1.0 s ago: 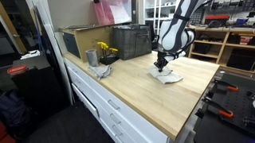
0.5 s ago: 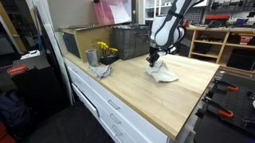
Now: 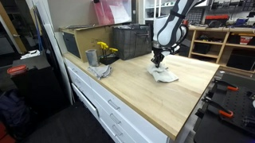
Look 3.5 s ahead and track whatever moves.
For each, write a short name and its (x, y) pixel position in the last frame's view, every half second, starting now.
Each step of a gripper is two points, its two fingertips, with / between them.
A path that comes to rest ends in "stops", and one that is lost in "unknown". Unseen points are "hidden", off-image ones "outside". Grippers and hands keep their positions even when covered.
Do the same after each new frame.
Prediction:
gripper: (157, 67)/(157, 67) (163, 68)/(162, 69) (164, 58)/(157, 61) (166, 53)/(157, 54) (168, 51)/(160, 52) (164, 42)/(155, 43) (165, 27)/(156, 27) (167, 19)/(157, 17)

